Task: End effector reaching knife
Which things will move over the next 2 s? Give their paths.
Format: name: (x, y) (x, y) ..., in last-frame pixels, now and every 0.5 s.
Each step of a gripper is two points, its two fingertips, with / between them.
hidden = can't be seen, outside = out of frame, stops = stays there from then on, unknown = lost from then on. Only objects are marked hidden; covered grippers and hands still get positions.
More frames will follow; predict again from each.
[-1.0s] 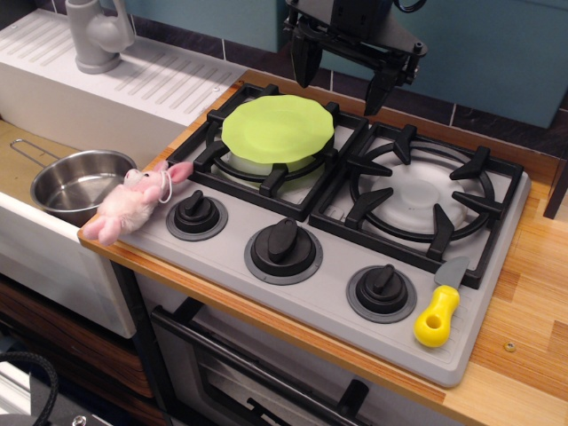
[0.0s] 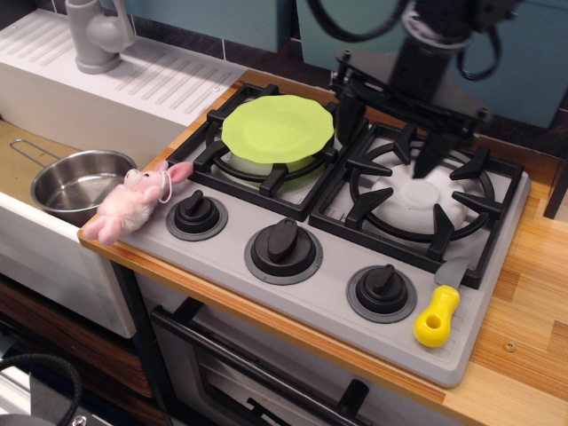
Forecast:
black robot gripper: (343, 145)/(416, 178) (347, 197)/(424, 232) (343, 252)/(424, 288) (379, 277)/(462, 311) (399, 309)/(481, 337)

